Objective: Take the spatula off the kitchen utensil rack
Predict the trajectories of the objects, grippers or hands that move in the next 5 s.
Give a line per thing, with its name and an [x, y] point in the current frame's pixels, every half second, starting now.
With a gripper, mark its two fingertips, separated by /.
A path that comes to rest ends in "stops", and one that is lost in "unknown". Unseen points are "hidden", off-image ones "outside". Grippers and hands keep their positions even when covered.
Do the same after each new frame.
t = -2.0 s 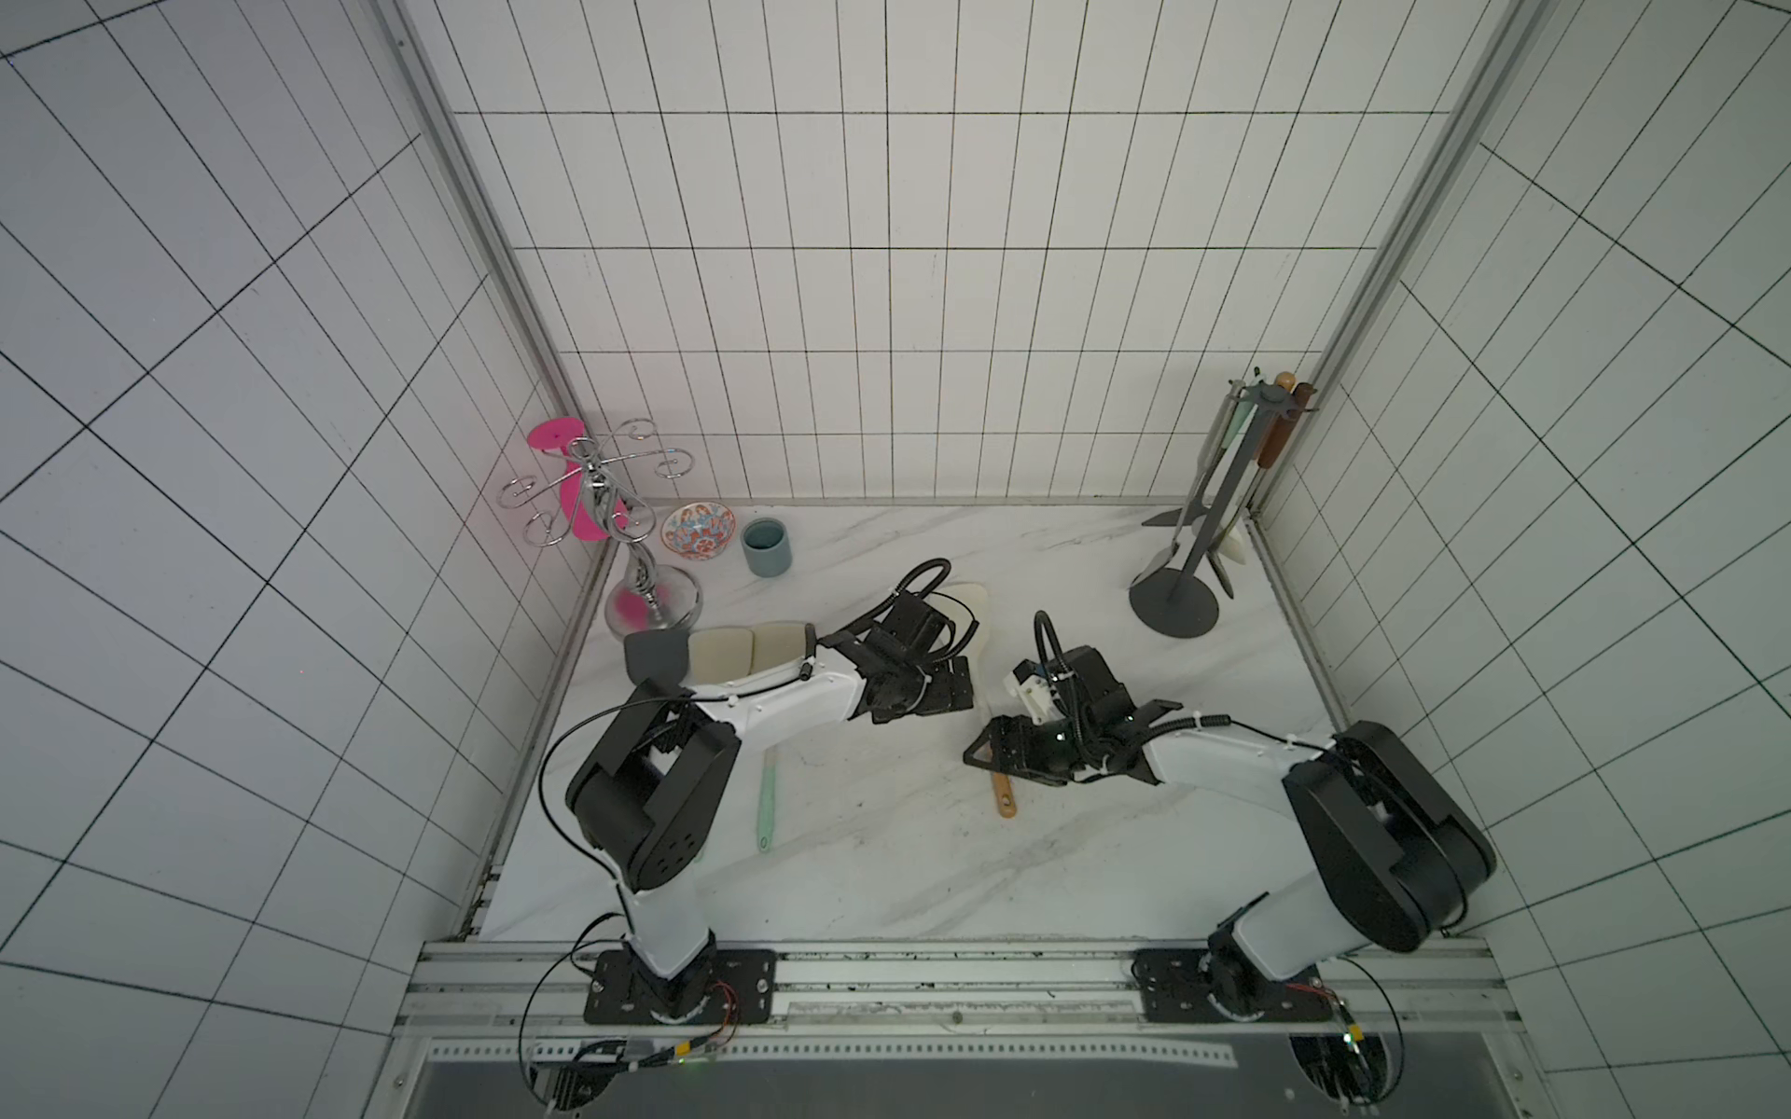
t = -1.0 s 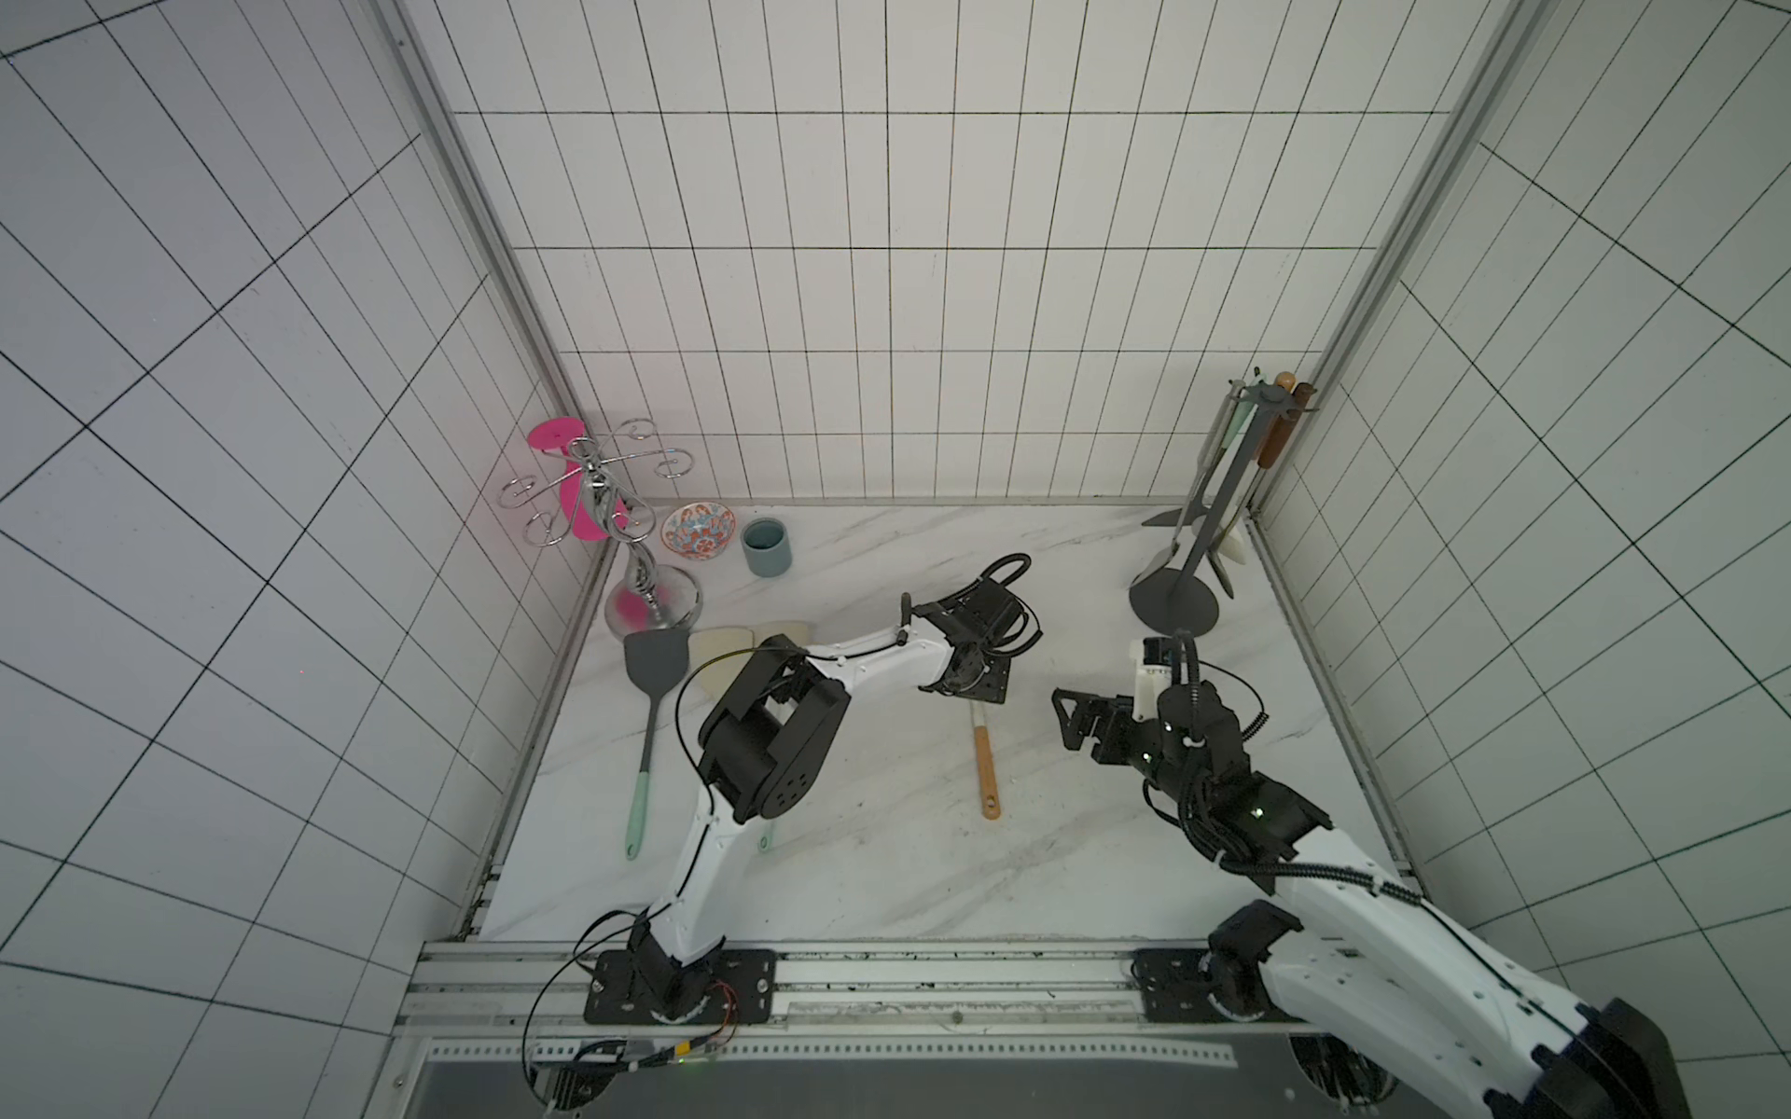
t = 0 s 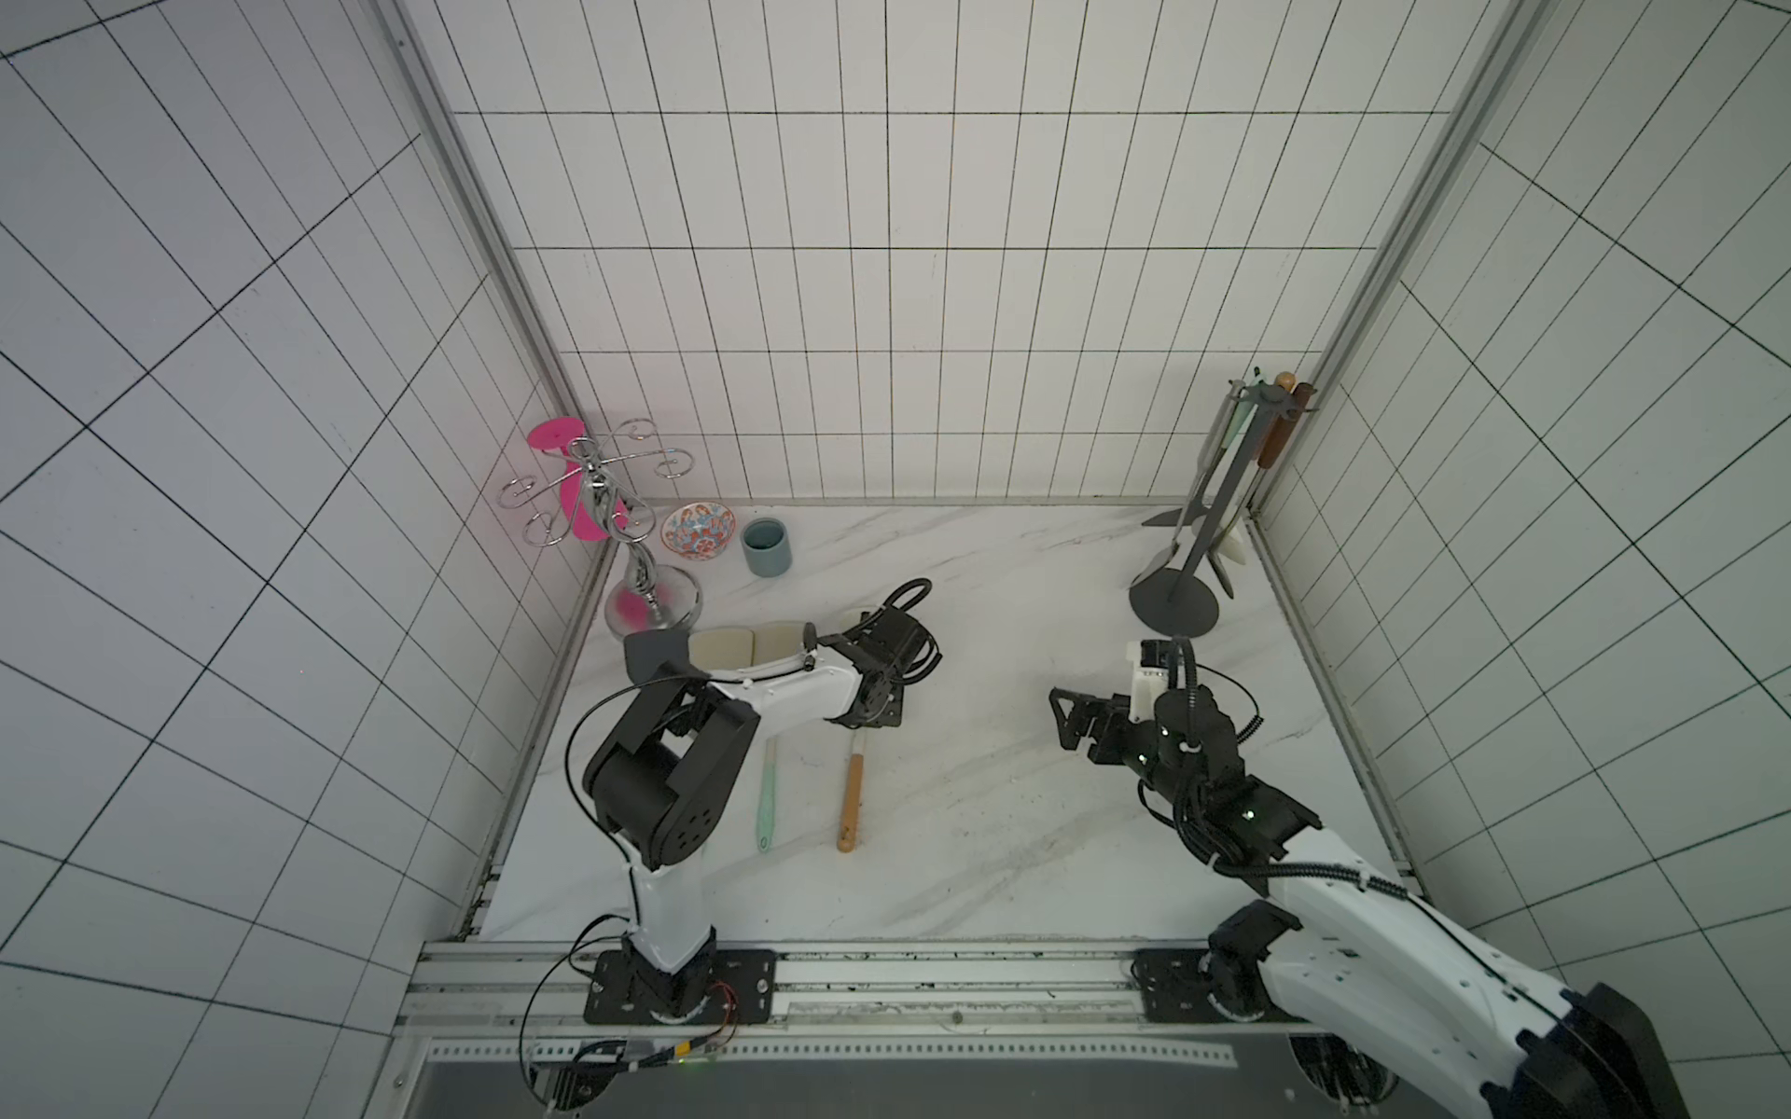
robot's left gripper: [862, 708]/[871, 709] [836, 712]/[845, 712] [832, 711]/[843, 711] [813, 691]/[850, 689] [791, 627]/[865, 627] [772, 609]/[847, 618] [826, 556]/[895, 559] [805, 594]/[865, 588] stops
robot's right gripper: [1053, 693]/[1113, 699] [1041, 704]/[1099, 709] [1036, 708]/[1093, 714] [1048, 716]/[1109, 722] [1107, 676]/[1181, 690] [1122, 664]/[1199, 674] [1116, 635]/[1194, 642] [1218, 559]/[1260, 585] [1256, 512]/[1281, 526] [1248, 491]/[1273, 498] [1251, 484]/[1263, 486]

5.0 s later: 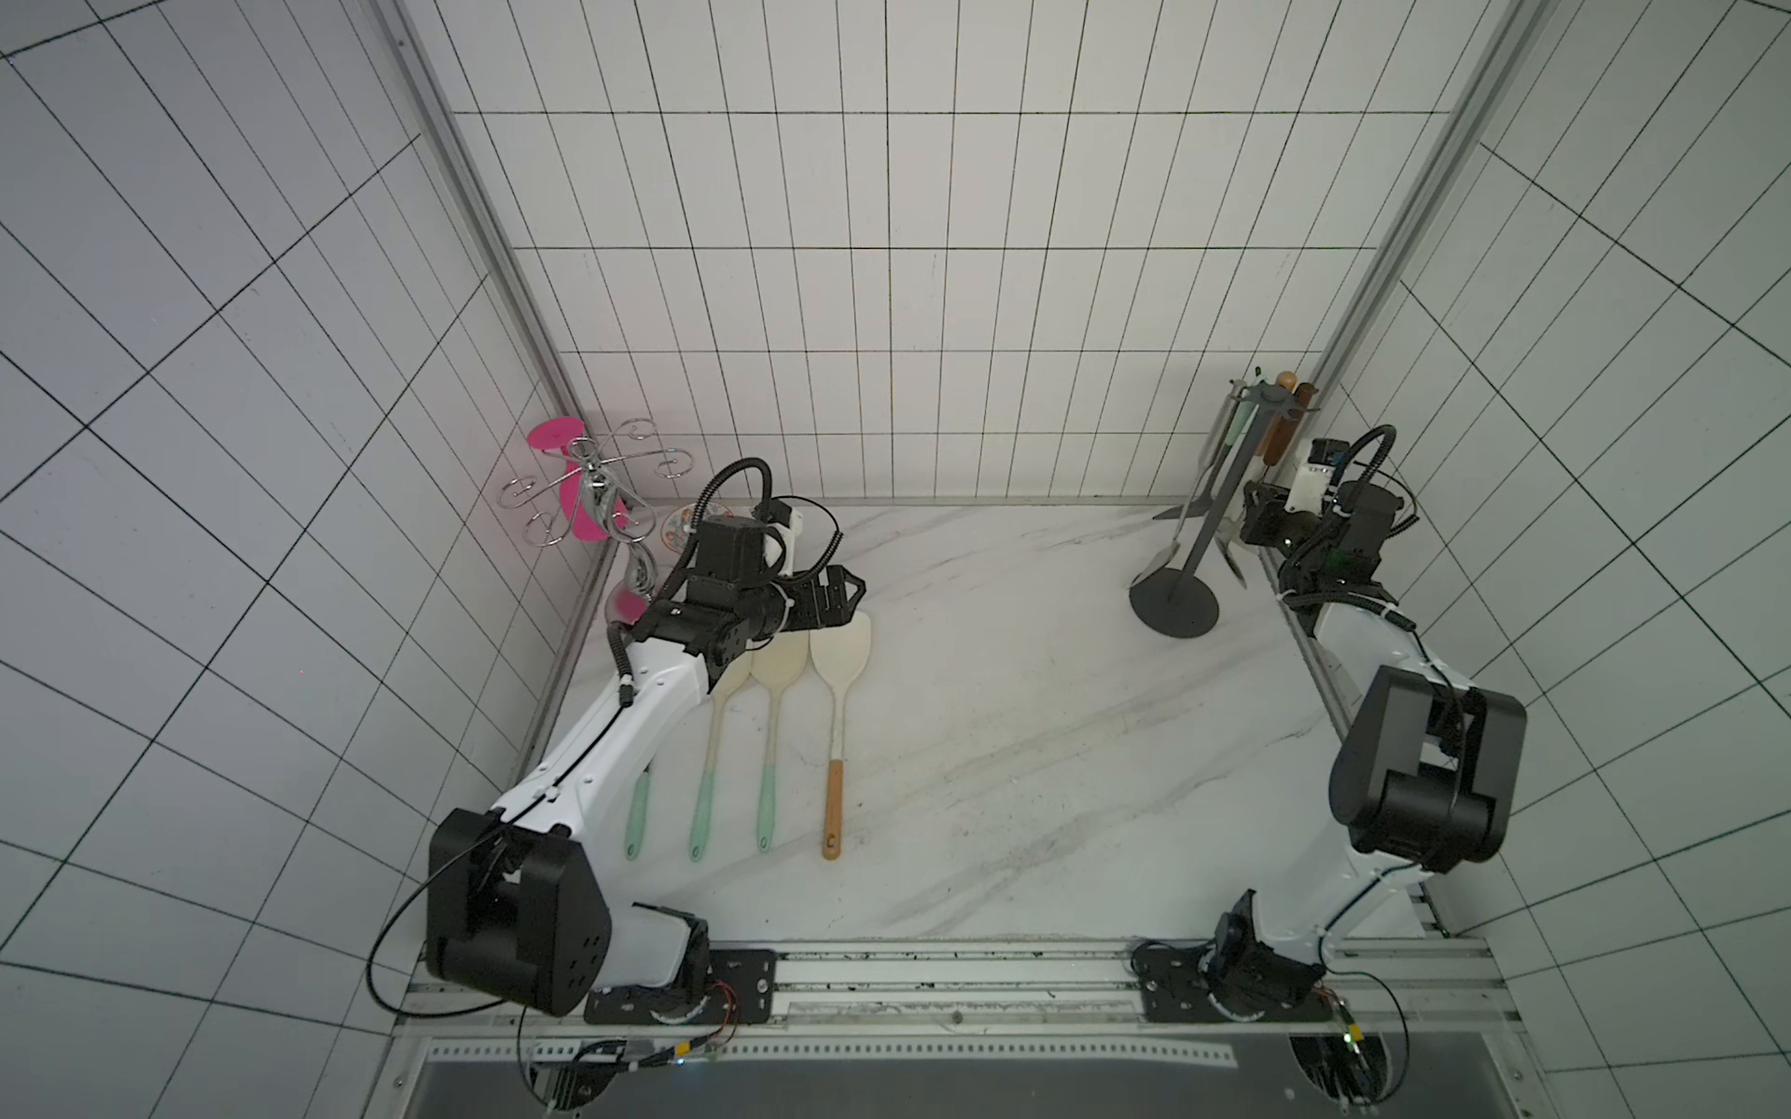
robot's right gripper: [1251, 484]/[1262, 486] [1237, 483]/[1244, 483] [1256, 494]/[1263, 494] [1274, 501]/[1281, 502] [1292, 483]/[1299, 484] [1250, 512]/[1256, 512] [1232, 516]/[1239, 516] [1236, 520]/[1271, 524] [1234, 509]/[1261, 512] [1238, 491]/[1263, 493] [1251, 488]/[1259, 489]

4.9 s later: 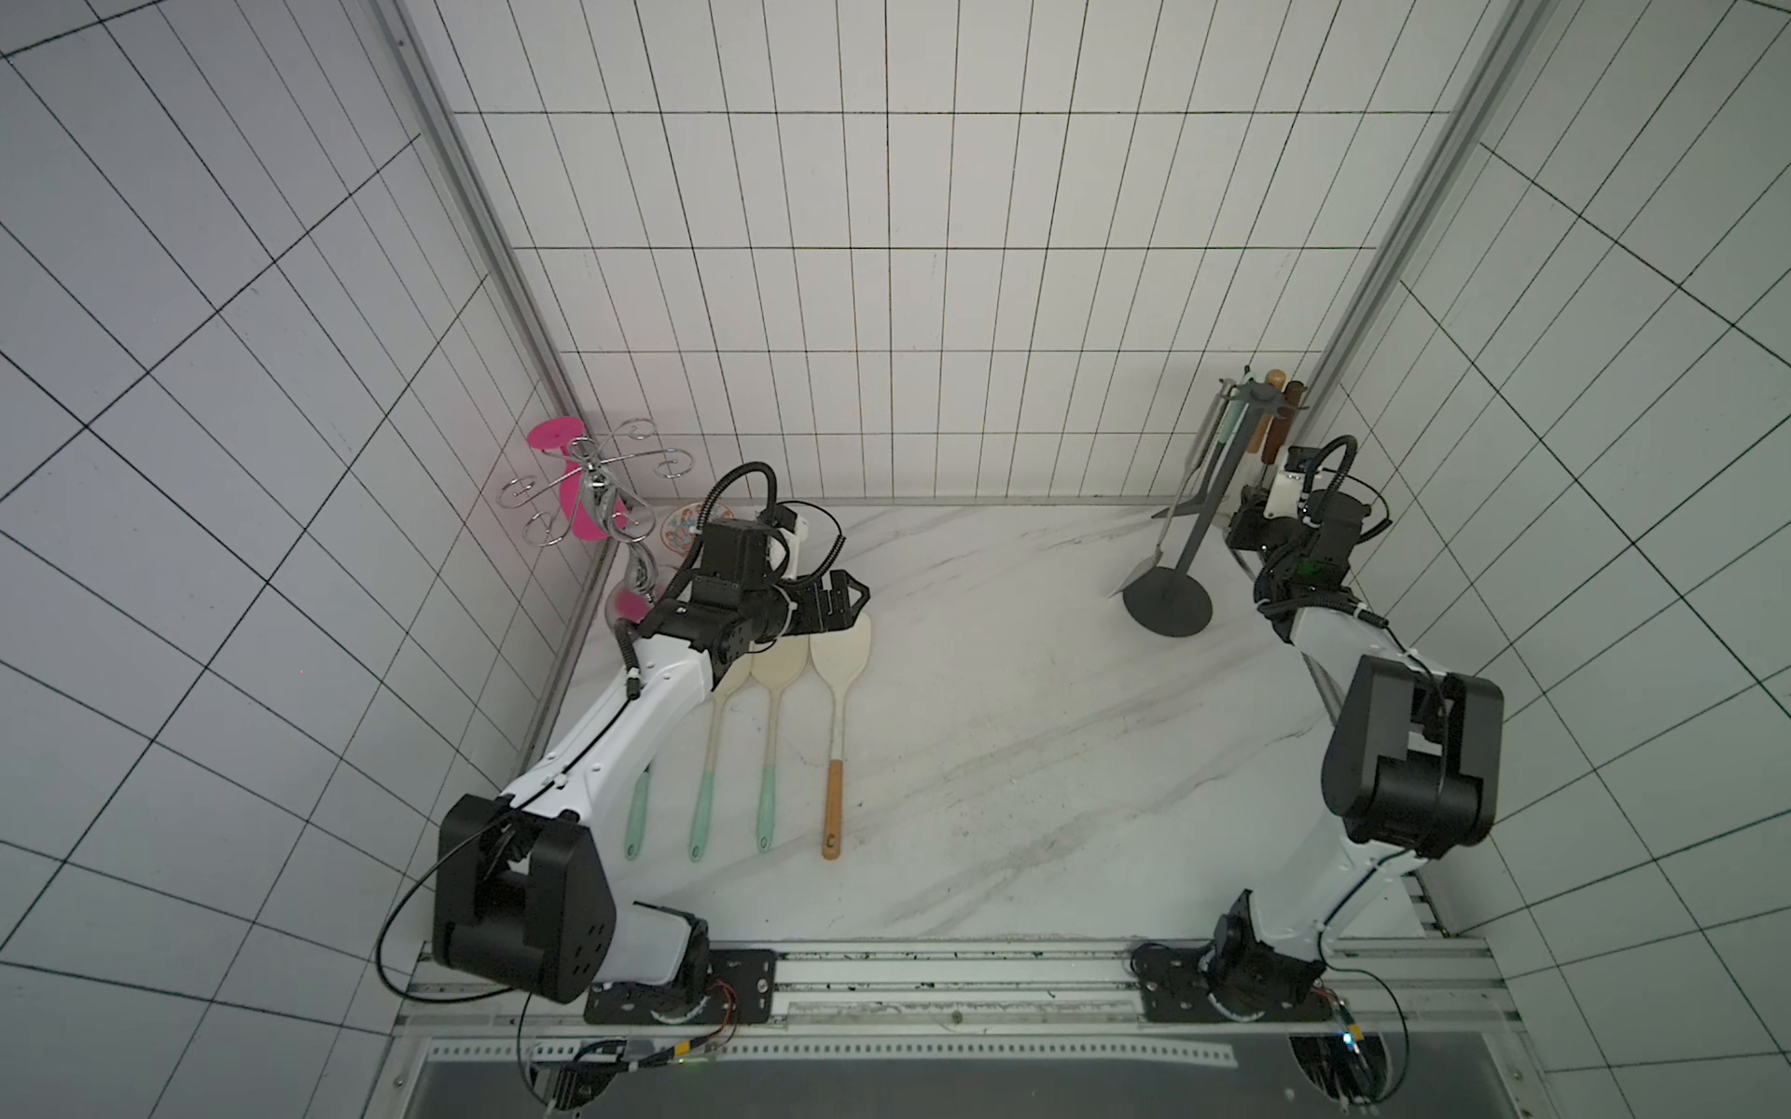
steel spatula with dark brown handle: [1248, 490] [1255, 485] [1261, 484] [1280, 488] [1294, 495] [1317, 504] [1362, 513] [1232, 530] [1084, 577] [1037, 600] [1016, 595]
robot's left gripper: [811, 602]/[868, 594] [811, 602]/[868, 595] [811, 602]/[868, 595] [811, 602]/[868, 595] [812, 602]/[868, 595] [812, 601]/[869, 594] [812, 601]/[868, 594] [824, 587]/[879, 585] [847, 585]/[898, 589] [856, 580]/[904, 588] [864, 599]/[911, 605]
robot's right gripper: [1248, 489]/[1261, 490] [1243, 488]/[1251, 488] [1260, 498]/[1268, 499] [1279, 518]/[1287, 518] [1292, 529]/[1300, 530] [1317, 516]/[1325, 517] [1354, 504]/[1363, 506] [1220, 533]/[1227, 534] [1061, 597]/[1067, 593] [1021, 611]/[1025, 605] [1005, 592]/[1006, 586]

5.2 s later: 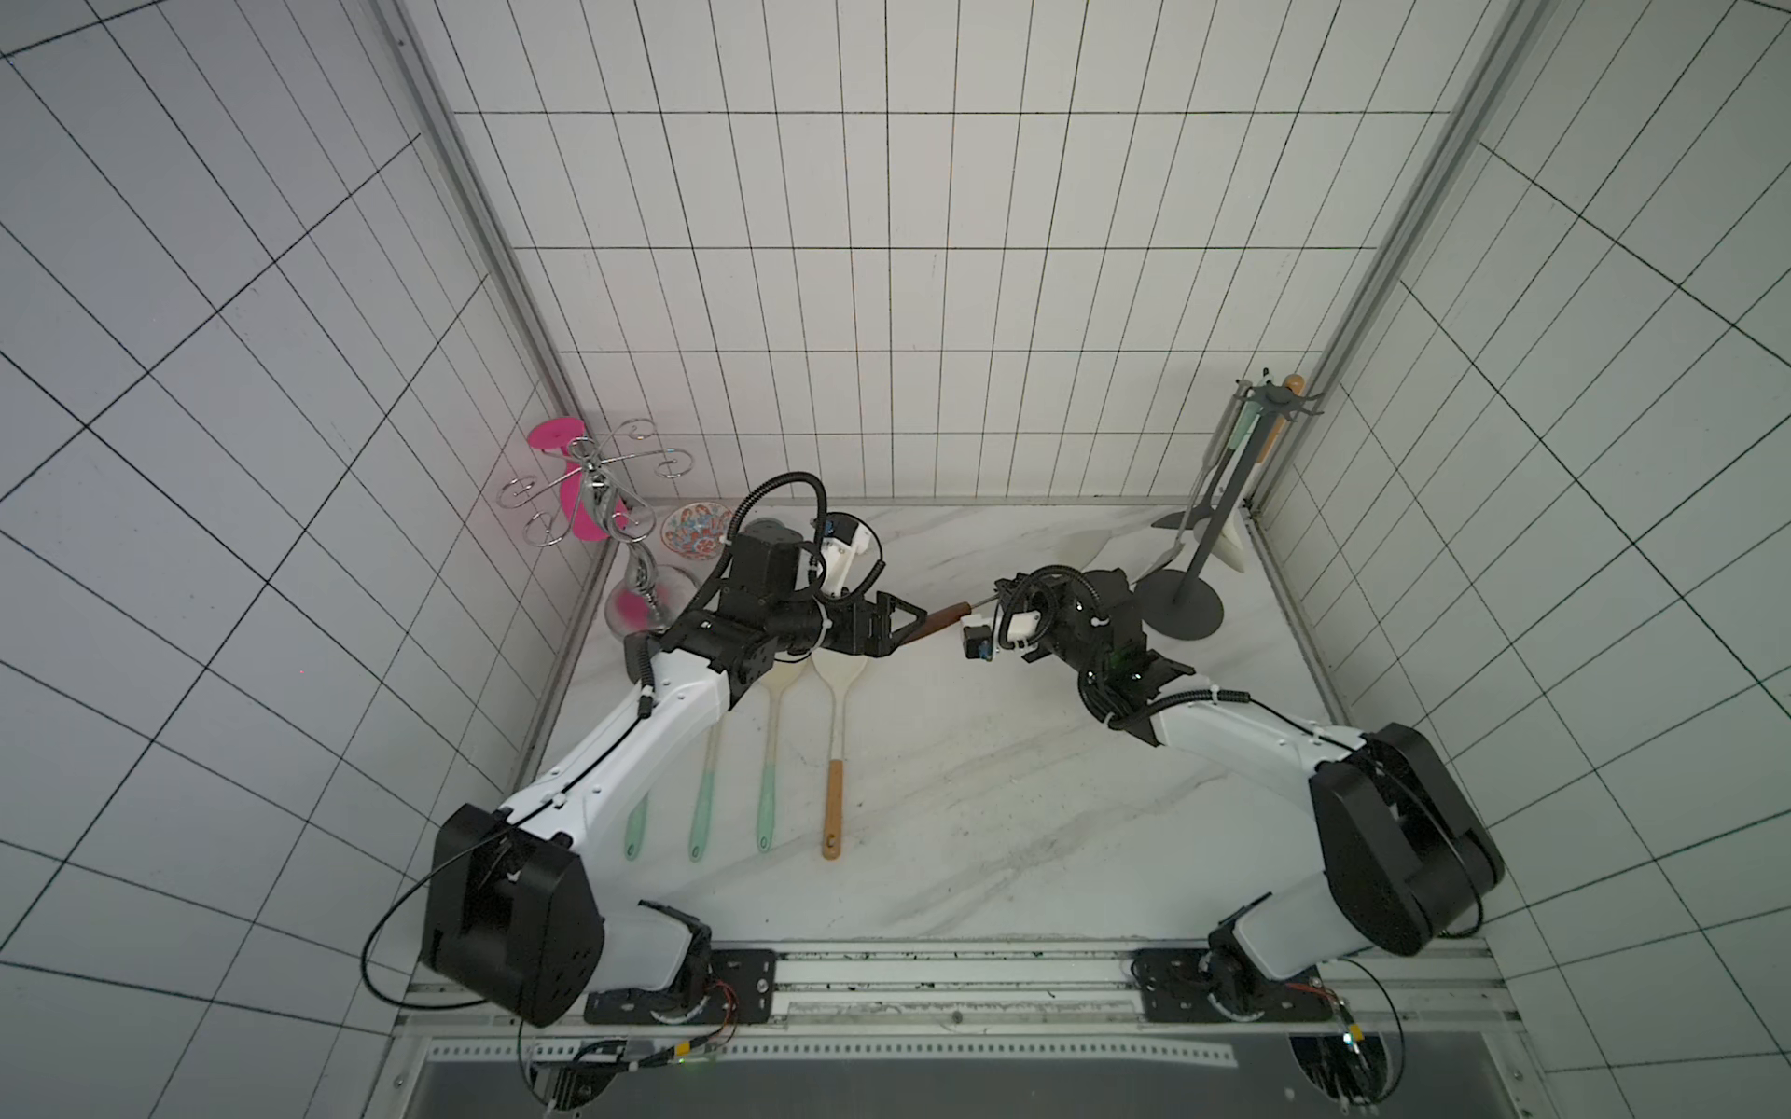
steel spatula with dark brown handle: [1007, 593] [981, 608] [957, 621] [949, 624] [932, 632] [929, 685] [913, 711] stops
robot's left gripper: [878, 610]/[926, 618] [903, 643]/[933, 650] [925, 658]/[936, 661] [919, 660]/[931, 663] [906, 673]/[921, 676] [916, 735]/[933, 736] [901, 759]/[917, 760] [898, 760]/[914, 761] [896, 766]/[912, 767] [894, 769]/[922, 770] [895, 740]/[942, 741]
robot's right gripper: [998, 587]/[999, 581] [979, 598]/[978, 593] [954, 617]/[953, 612] [940, 644]/[943, 601] [1000, 659]/[1064, 614] [1060, 652]/[1129, 646] [1053, 670]/[1121, 676] stops

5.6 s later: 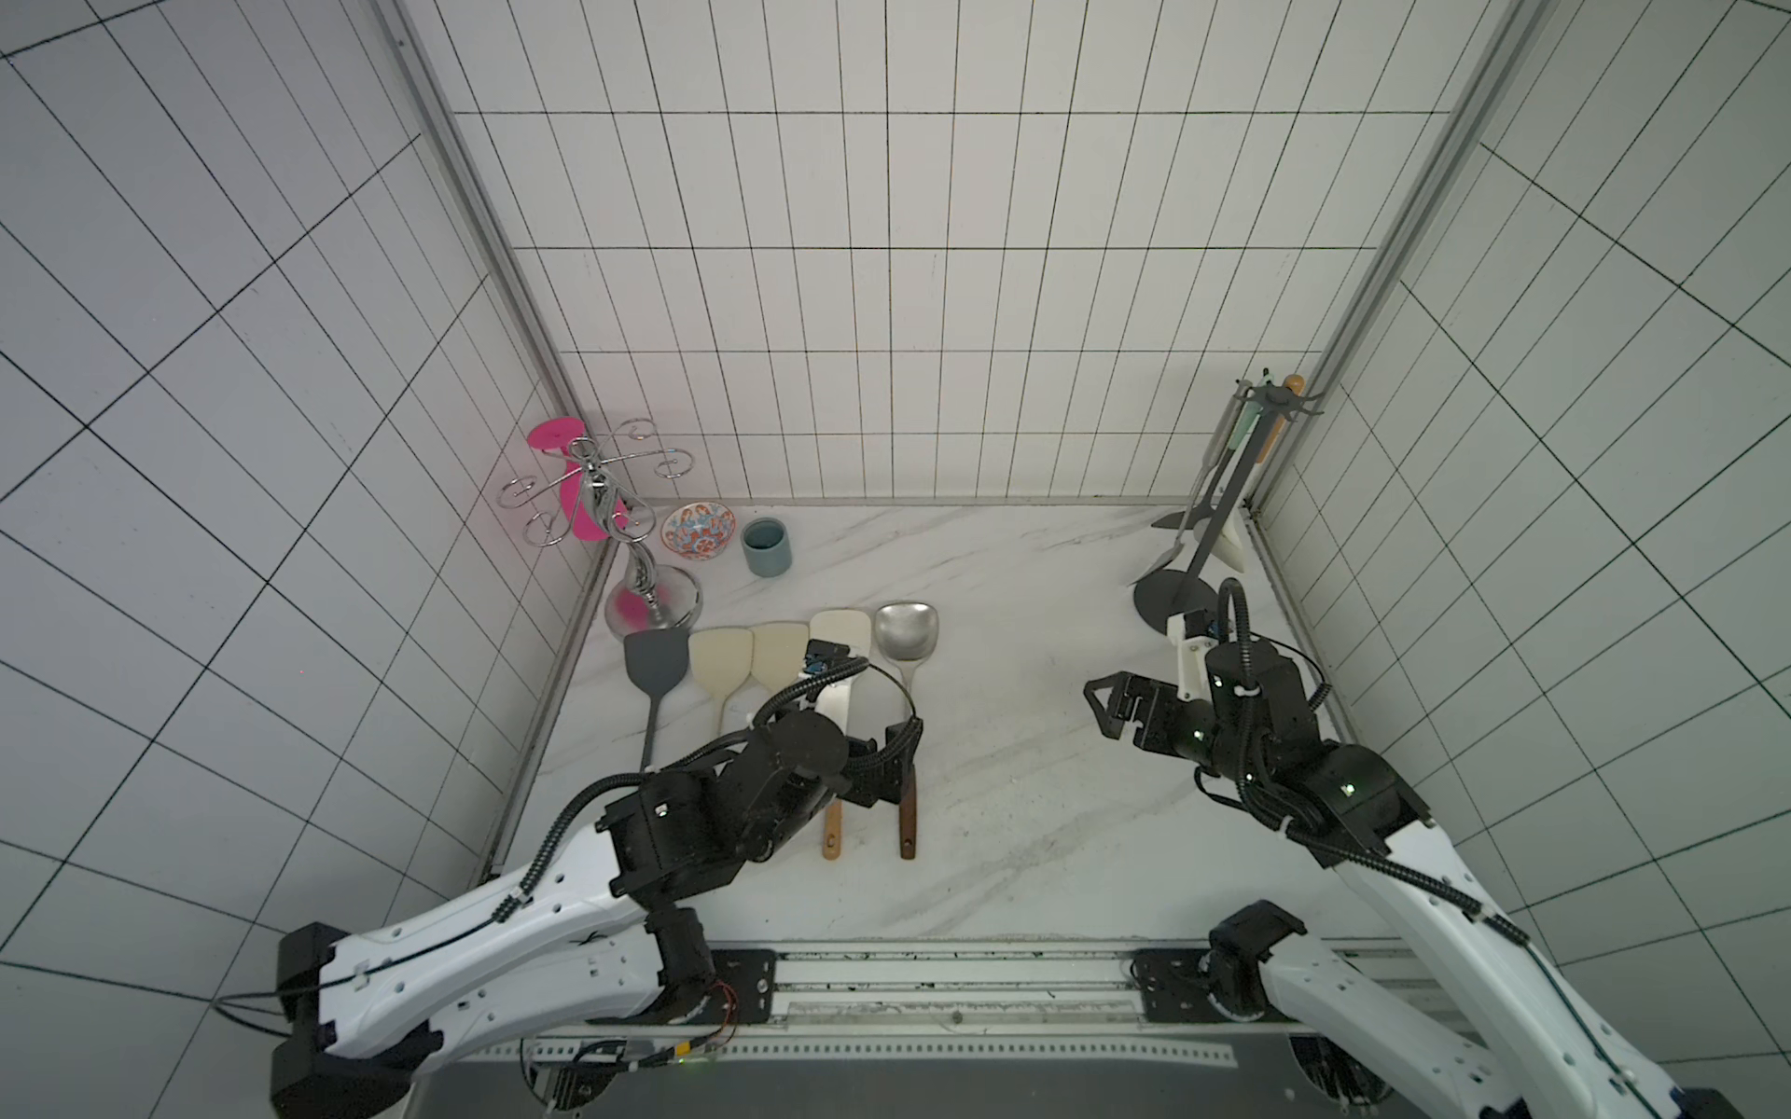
robot's left gripper: [844, 707]/[919, 726] [834, 610]/[911, 626] [824, 603]/[889, 607] [808, 612]/[865, 607] [800, 607]/[854, 598] stops
robot's right gripper: [1089, 687]/[1154, 704] [1096, 696]/[1163, 710] [1064, 678]/[1127, 685] [1052, 667]/[1119, 675] [1091, 580]/[1159, 593] [1197, 534]/[1242, 558] [1242, 514]/[1266, 528] [1251, 491]/[1273, 500] [1237, 481]/[1259, 487] [1232, 468]/[1255, 471] [1216, 474]/[1238, 474]

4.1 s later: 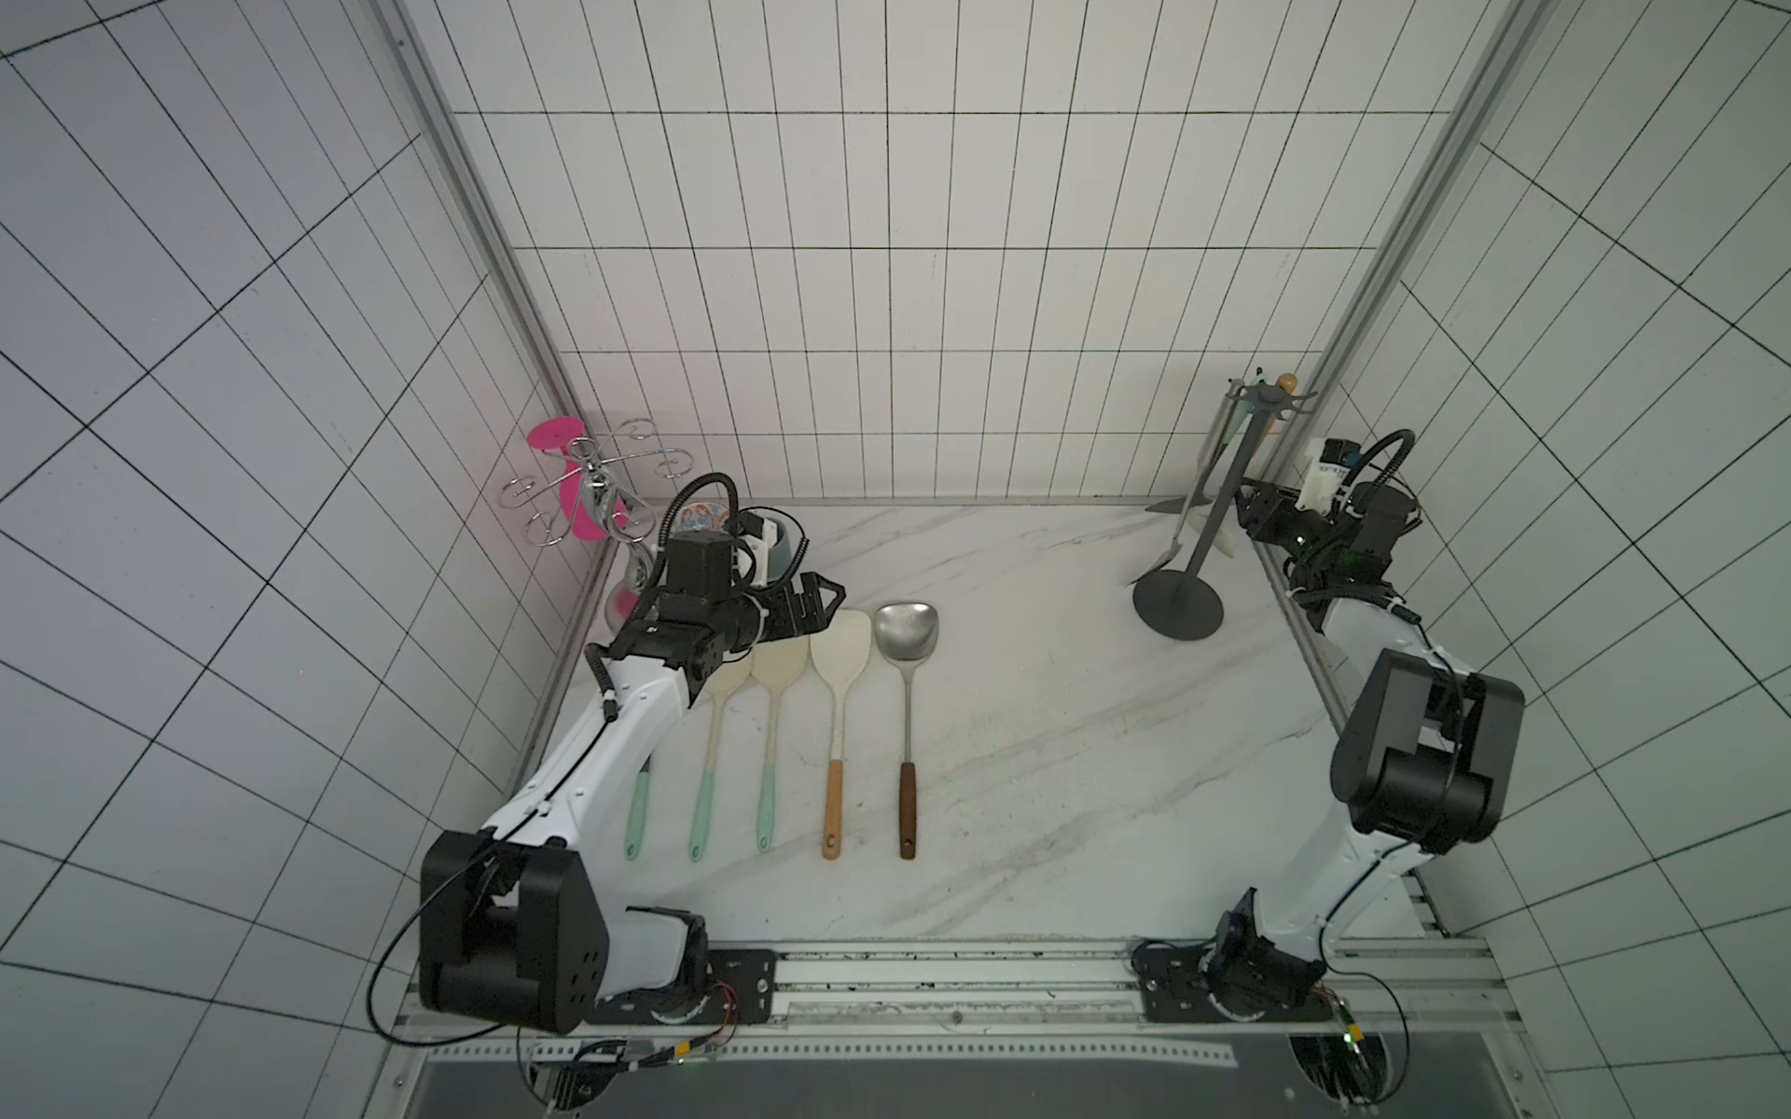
cream spatula with wooden handle: [1242, 478] [1240, 487] [1240, 506] [1260, 508] [1278, 518] [1262, 564] [1112, 618] [1058, 644] [1045, 643] [1044, 623] [1038, 618]
robot's left gripper: [789, 604]/[843, 593] [789, 605]/[843, 593] [790, 606]/[843, 594] [790, 606]/[844, 594] [791, 607]/[844, 595] [790, 598]/[843, 589] [810, 599]/[860, 593] [832, 599]/[878, 598] [857, 607]/[902, 611] [909, 654]/[949, 665] [936, 683]/[958, 692]
robot's right gripper: [1235, 478]/[1257, 484] [1229, 468]/[1253, 470] [1218, 475]/[1233, 475] [1221, 483]/[1231, 483] [1286, 487]/[1300, 490] [1252, 543]/[1264, 547] [1077, 592]/[1087, 589] [1013, 663]/[1020, 654] [1002, 639]/[1004, 627] [1017, 621]/[1015, 610] [1003, 630]/[1001, 620]

